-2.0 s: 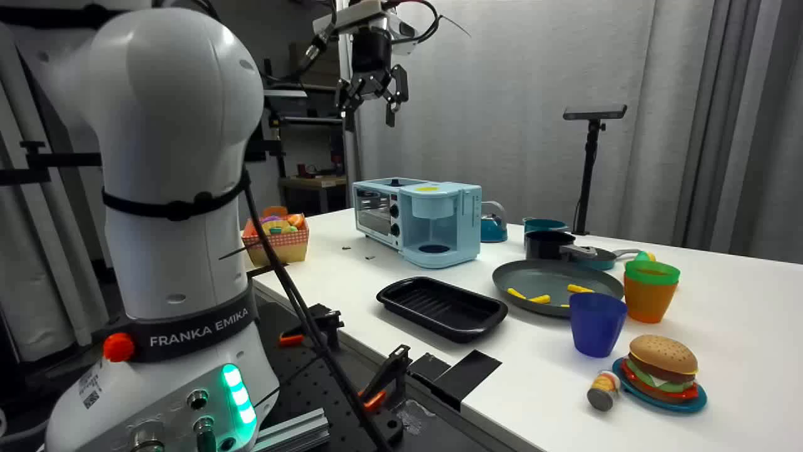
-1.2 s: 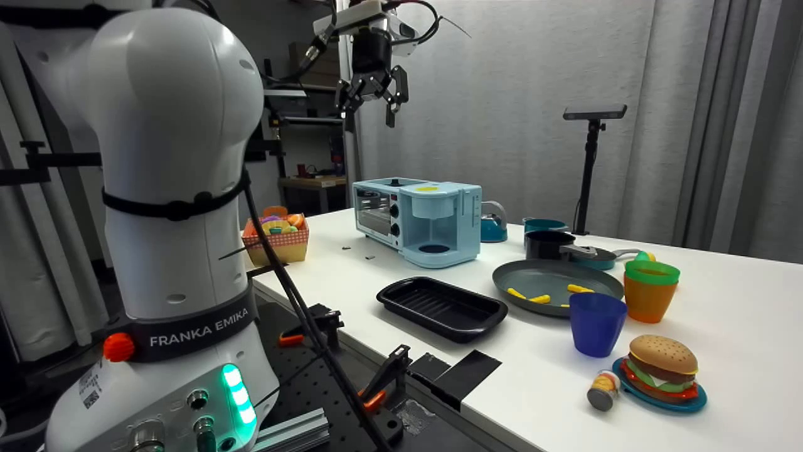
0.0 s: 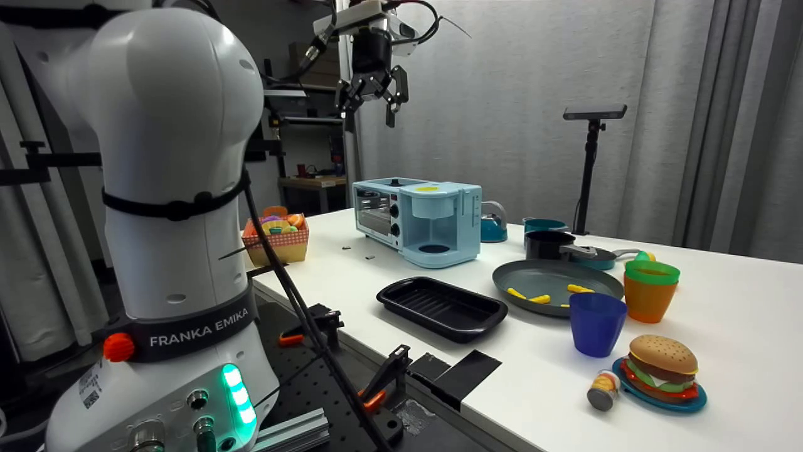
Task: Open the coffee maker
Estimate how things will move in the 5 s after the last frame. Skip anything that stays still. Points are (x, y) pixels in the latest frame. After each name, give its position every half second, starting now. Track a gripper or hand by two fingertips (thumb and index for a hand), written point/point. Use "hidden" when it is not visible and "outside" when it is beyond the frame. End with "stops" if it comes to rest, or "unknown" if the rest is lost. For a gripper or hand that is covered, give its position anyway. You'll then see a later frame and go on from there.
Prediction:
human hand: outside outside outside outside outside outside outside outside outside (15, 161)/(8, 175) (19, 171)/(12, 192)
gripper: (390, 126)/(353, 133) (390, 127)/(353, 133) (389, 129)/(354, 135) (381, 139)/(368, 142) (388, 145)/(388, 145) (404, 147)/(404, 147) (413, 152)/(413, 152) (420, 157)/(419, 157) (427, 160)/(427, 160) (429, 162)/(428, 162) (431, 166)/(431, 166)

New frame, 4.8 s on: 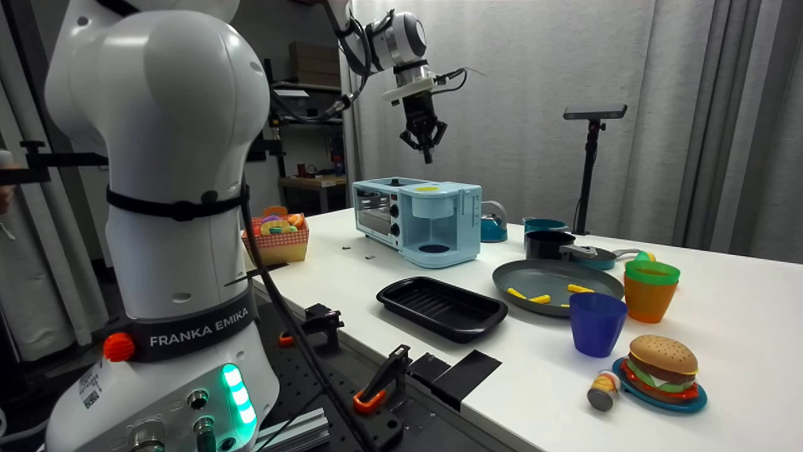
human hand: (18, 167)/(11, 190) (22, 176)/(14, 197) (26, 185)/(16, 204) (30, 194)/(19, 212) (27, 203)/(15, 220) outside outside outside outside outside outside
gripper: (430, 164)/(430, 164) (432, 170)/(431, 170) (435, 175)/(435, 175) (437, 180)/(437, 180) (437, 183)/(436, 183) (437, 183)/(436, 183) (437, 184)/(437, 185) (437, 184)/(437, 184) (436, 184)/(436, 184) (421, 182)/(421, 182) (414, 169)/(413, 169)

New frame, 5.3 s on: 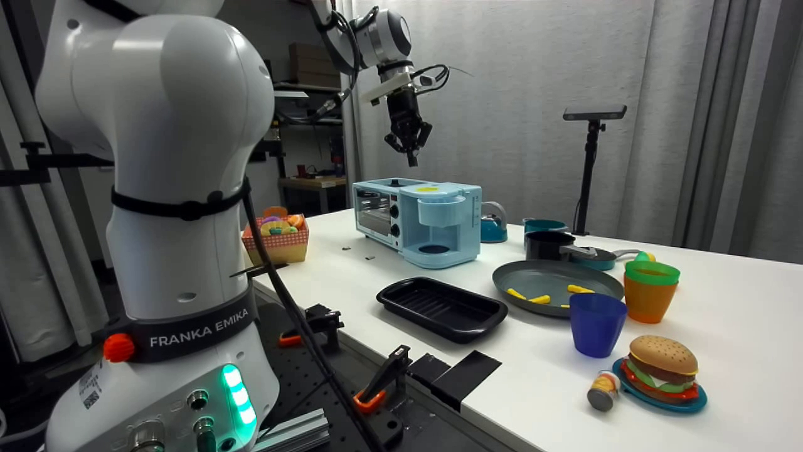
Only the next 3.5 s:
gripper: (415, 166)/(415, 166) (416, 169)/(416, 169) (421, 170)/(420, 170) (425, 169)/(424, 169) (429, 167)/(419, 171) (436, 159)/(409, 169) stops

